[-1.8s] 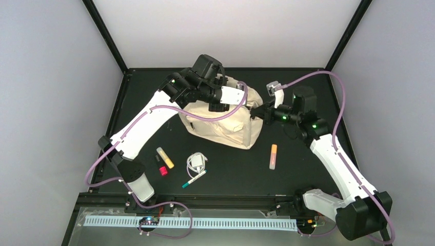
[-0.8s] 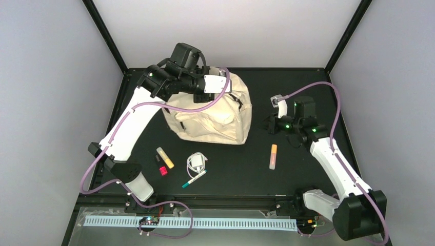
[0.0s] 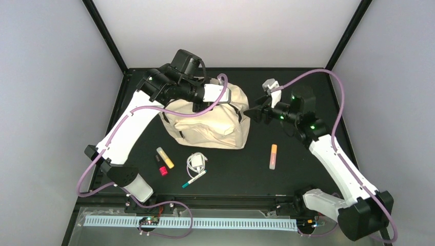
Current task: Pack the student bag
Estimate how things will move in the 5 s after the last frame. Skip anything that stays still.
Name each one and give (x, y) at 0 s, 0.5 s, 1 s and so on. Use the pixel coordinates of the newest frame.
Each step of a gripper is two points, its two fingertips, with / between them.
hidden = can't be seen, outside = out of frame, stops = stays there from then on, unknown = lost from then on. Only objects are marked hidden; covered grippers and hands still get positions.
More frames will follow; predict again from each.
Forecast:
cream backpack: (206, 115) (206, 119) (206, 124) stops
robot's left gripper: (226, 103)/(226, 103) (223, 95)/(222, 113) (228, 94)/(224, 122) (223, 77)/(224, 109) (219, 92)/(219, 109) (218, 102)/(218, 102) (218, 101)/(218, 102) (218, 102)/(218, 102) (218, 102)/(218, 102) (215, 99)/(215, 99) (213, 96)/(213, 97)
robot's right gripper: (245, 100)/(256, 94) (243, 104)/(243, 104) (244, 111)/(244, 111) (244, 111)/(244, 111) (245, 109)/(245, 109) (253, 107)/(260, 102) (242, 122)/(245, 119) (240, 120)/(241, 118) (240, 116)/(240, 116) (241, 123)/(241, 123) (242, 111)/(242, 111)

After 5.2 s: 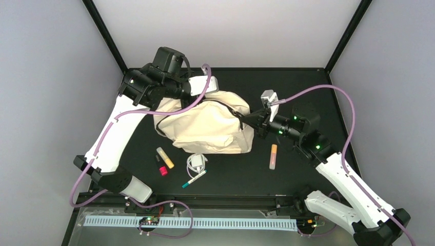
robot's left gripper: (212, 94)/(212, 95) (212, 72)/(217, 100) (235, 116)/(230, 136) (232, 117)/(232, 118) (232, 118)/(232, 118) (231, 117)/(231, 117) (230, 110)/(230, 110) (225, 107)/(225, 107) (224, 110)/(224, 110) (228, 102)/(228, 116) (184, 77)/(194, 101)
robot's right gripper: (243, 107)/(243, 107) (240, 118)/(240, 118) (240, 115)/(240, 115) (245, 119)/(246, 118) (245, 116)/(249, 114) (246, 115)/(246, 115) (249, 120)/(249, 120) (248, 122)/(248, 122) (243, 120)/(256, 114) (234, 104)/(235, 104) (241, 89)/(241, 89)

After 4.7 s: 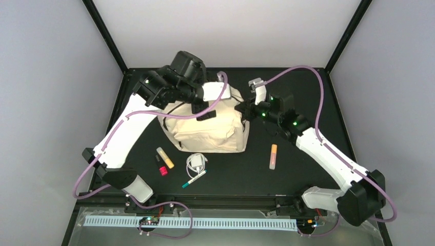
cream backpack: (205, 119) (209, 111) (212, 111) (215, 110) stops
robot's left gripper: (220, 87)/(222, 114) (170, 93)/(182, 111) (188, 110)/(191, 116) (195, 115)/(195, 116) stops
robot's right gripper: (238, 96)/(238, 96) (240, 89)/(240, 89) (240, 79)/(241, 79) (254, 69)/(267, 71) (208, 123)/(215, 122) (193, 126)/(198, 125) (200, 122)/(200, 122) (230, 113)/(230, 113) (256, 110)/(257, 111) (237, 119)/(246, 113) (213, 133)/(221, 118)

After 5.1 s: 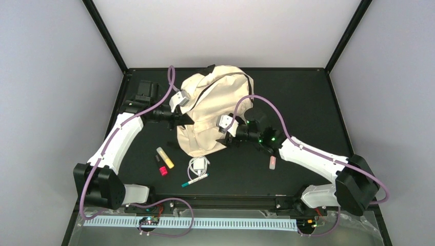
robot's right gripper: (212, 132)/(220, 117) (209, 145)/(215, 129) (207, 132)/(215, 114) (207, 127)/(214, 109) (209, 131)/(212, 119) (213, 145)/(216, 135) (208, 142)/(214, 124) (204, 148)/(207, 135) (222, 128)/(234, 116) (268, 141)/(286, 148) (269, 146)/(279, 150)

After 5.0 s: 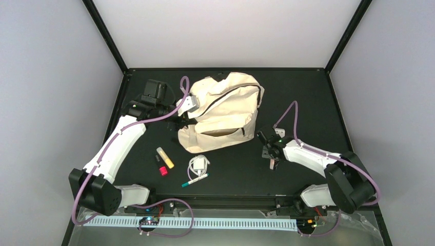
orange highlighter: (273, 156) (272, 156) (256, 141) (231, 121) (213, 124) (215, 124) (223, 138) hidden hidden hidden hidden
robot's right gripper: (268, 145)/(279, 150) (271, 146)/(275, 147) (270, 131)/(273, 132) (222, 117)/(224, 114) (212, 122)/(213, 118) (210, 121)/(211, 117) (214, 133)/(221, 117) (192, 163)/(196, 142) (178, 180)/(178, 163) (178, 184)/(177, 175) (190, 183)/(190, 177)

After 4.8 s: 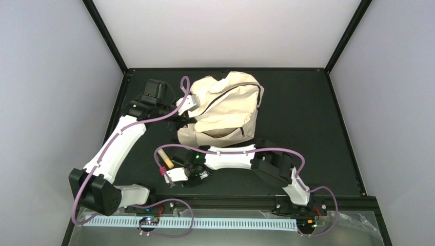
white pen with teal cap: (195, 180) (198, 182) (199, 182) (200, 182) (204, 168) (209, 131) (211, 126) hidden hidden hidden hidden
robot's right gripper: (183, 181)/(182, 176) (198, 182)/(198, 178) (191, 182)/(191, 178) (193, 180)/(193, 179) (198, 163)/(198, 163) (205, 122)/(205, 122) (209, 120)/(209, 119) (215, 127)/(221, 114) (186, 156)/(200, 138) (187, 165)/(203, 150) (189, 165)/(204, 150)

